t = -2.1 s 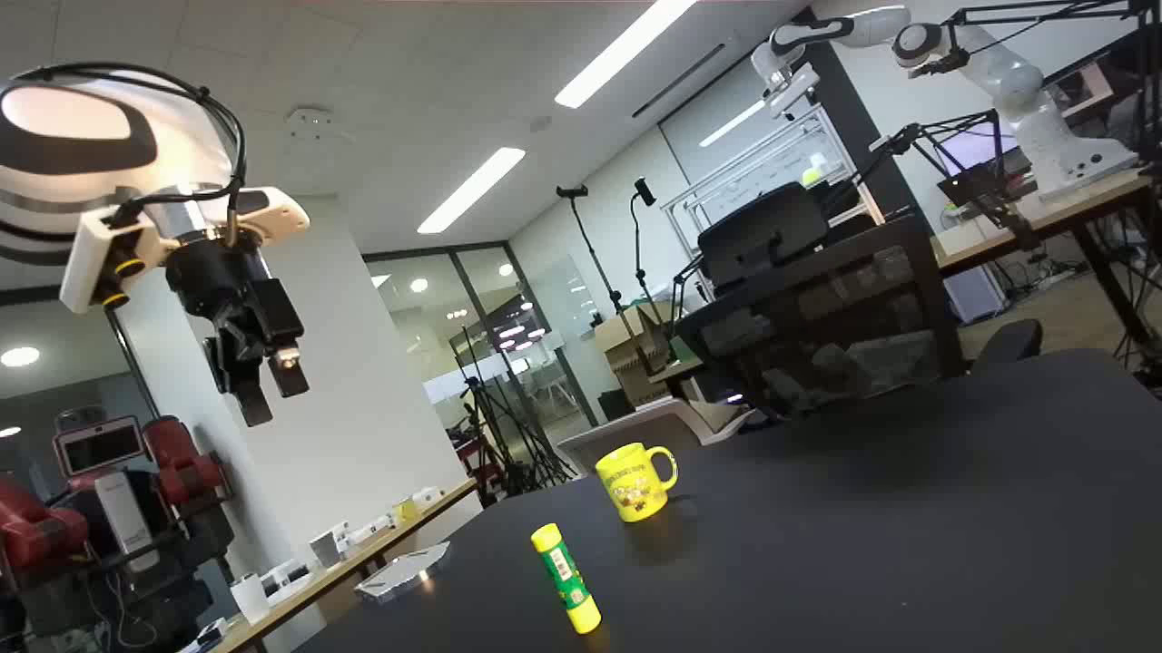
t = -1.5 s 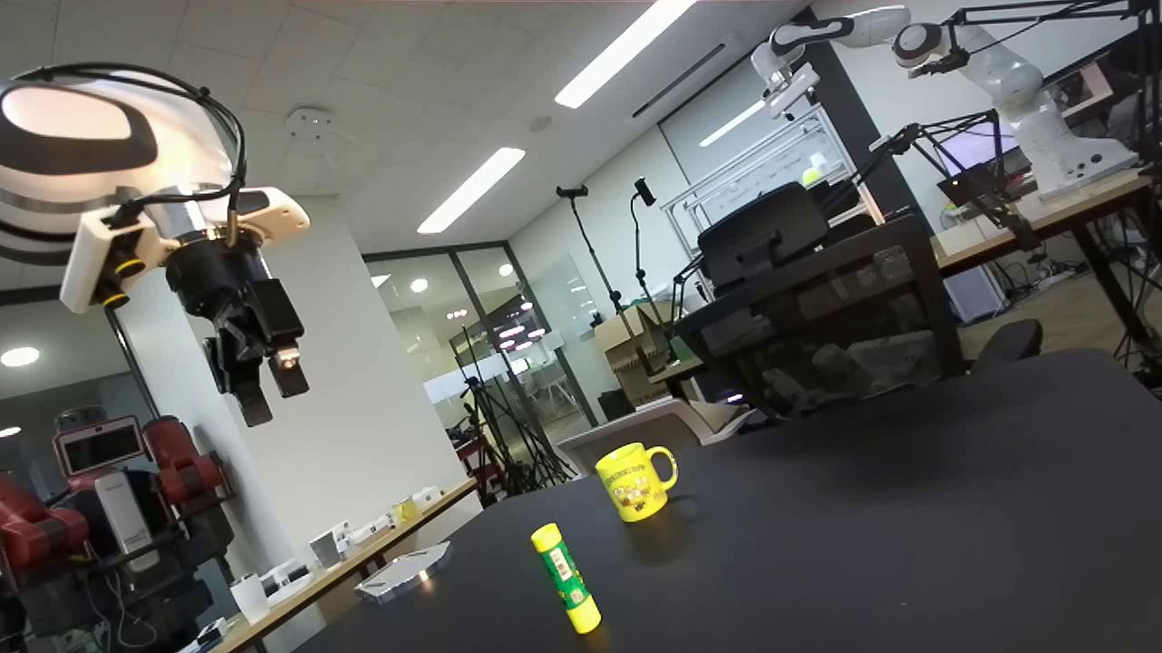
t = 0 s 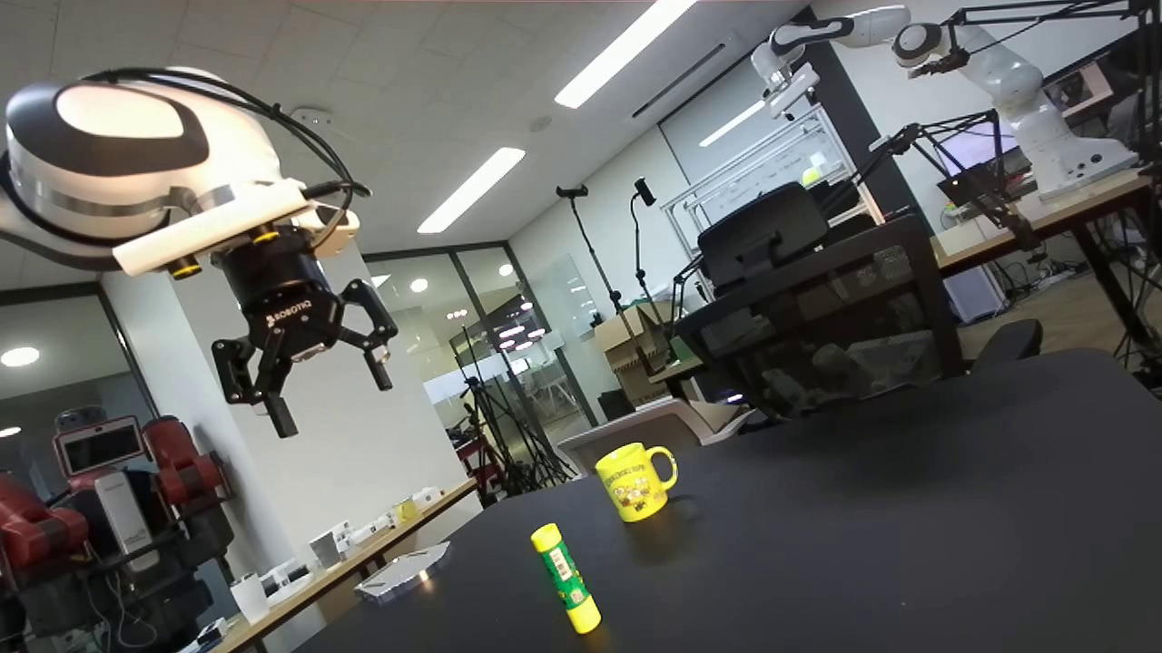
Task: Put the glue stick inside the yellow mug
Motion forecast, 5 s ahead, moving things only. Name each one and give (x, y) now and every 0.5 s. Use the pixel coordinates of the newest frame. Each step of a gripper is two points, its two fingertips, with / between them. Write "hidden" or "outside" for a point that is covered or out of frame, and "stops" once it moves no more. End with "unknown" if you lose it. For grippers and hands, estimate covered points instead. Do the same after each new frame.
gripper: (385, 389)/(296, 432) (386, 392)/(297, 436) (412, 383)/(327, 428) (476, 367)/(398, 412) (526, 397)/(455, 438) (552, 446)/(483, 485) (569, 483)/(499, 522) (573, 519)/(501, 556) (578, 543)/(504, 580) (585, 546)/(514, 585) (587, 546)/(538, 578)

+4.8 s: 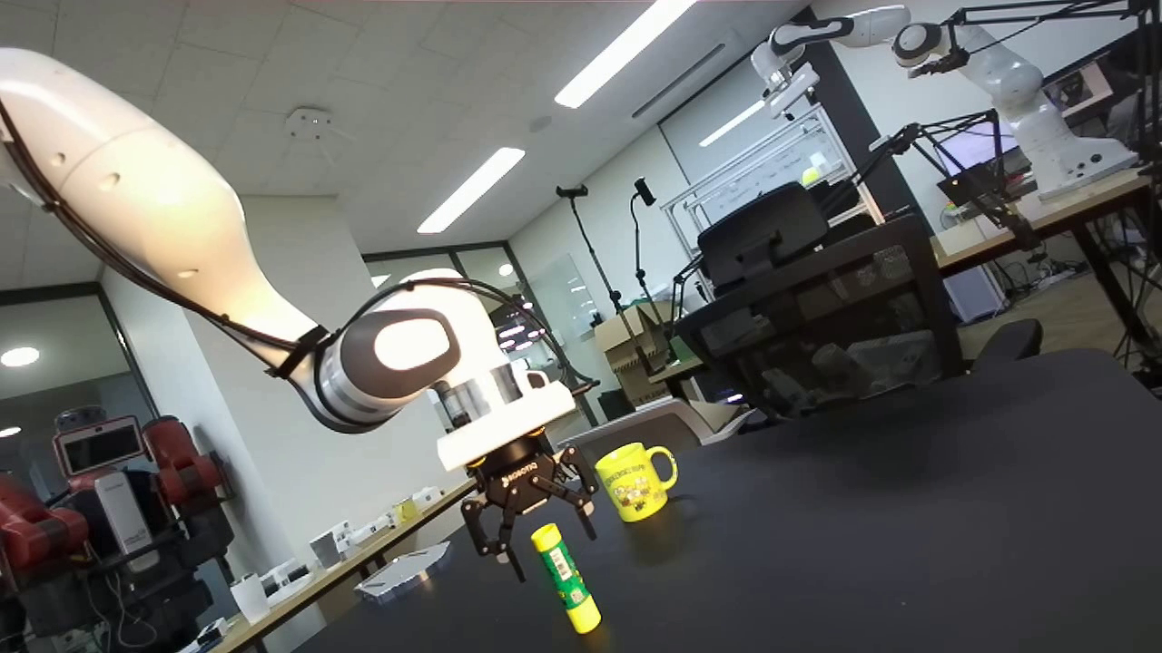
green and yellow glue stick: (565, 579) (569, 575) (567, 553) (554, 502) (546, 472) (550, 468) (579, 428) (604, 395) (596, 390) (611, 414) (621, 437)
gripper: (590, 539)/(527, 577) (580, 556)/(550, 575) (584, 539)/(560, 555) (563, 464)/(538, 479) (555, 455)/(530, 469) (555, 456)/(530, 470) (584, 409)/(562, 423) (610, 384)/(592, 396) (601, 380)/(585, 391) (614, 402)/(599, 413) (625, 431)/(610, 441)

